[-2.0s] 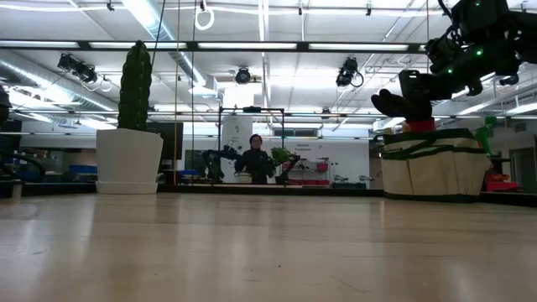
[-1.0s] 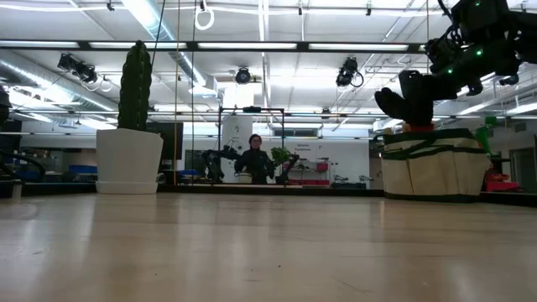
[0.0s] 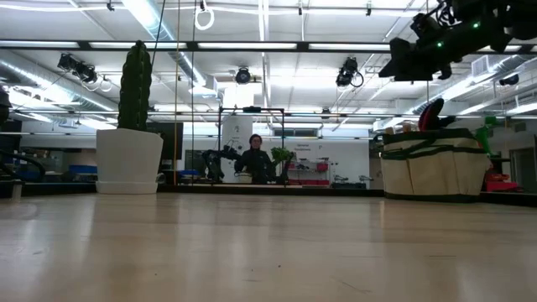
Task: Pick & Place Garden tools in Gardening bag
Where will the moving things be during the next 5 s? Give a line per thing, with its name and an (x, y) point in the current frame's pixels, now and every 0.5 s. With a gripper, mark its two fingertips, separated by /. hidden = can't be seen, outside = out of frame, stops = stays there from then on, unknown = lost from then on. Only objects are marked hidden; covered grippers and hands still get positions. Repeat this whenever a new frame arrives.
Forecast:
robot's left gripper: outside outside outside (274, 10)/(274, 10) (277, 8)/(277, 8) (279, 2)/(279, 1) stops
robot's right gripper: (379, 74)/(395, 78) (364, 78)/(377, 83) (363, 74)/(374, 80) (366, 59)/(374, 64) (364, 56)/(368, 60) (361, 50)/(361, 50) (357, 37)/(357, 37) (355, 22)/(355, 22) (356, 11)/(356, 11) (354, 36)/(354, 36) (375, 67)/(375, 67)

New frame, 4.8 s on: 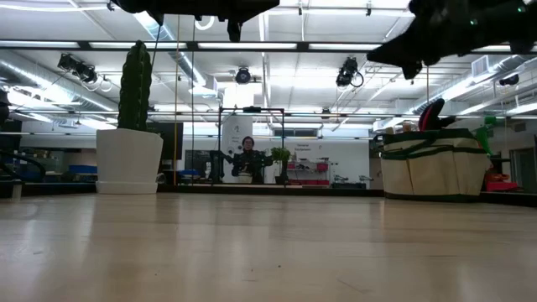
robot's left gripper: (279, 0)/outside (279, 0)/outside (279, 0)/outside (279, 0)/outside (279, 0)/outside (279, 0)/outside (279, 0)/outside (279, 0)/outside (279, 0)/outside outside outside
robot's right gripper: (365, 56)/(365, 56) (387, 74)/(387, 74) (399, 90)/(399, 90) (407, 90)/(407, 90) (419, 92)/(419, 92) (421, 85)/(421, 85) (422, 75)/(422, 75) stops

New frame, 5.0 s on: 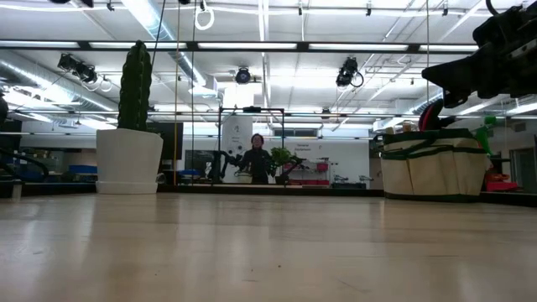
robot's left gripper: outside outside (140, 21)/(138, 19) (129, 52)/(127, 50) (126, 62)/(124, 61) stops

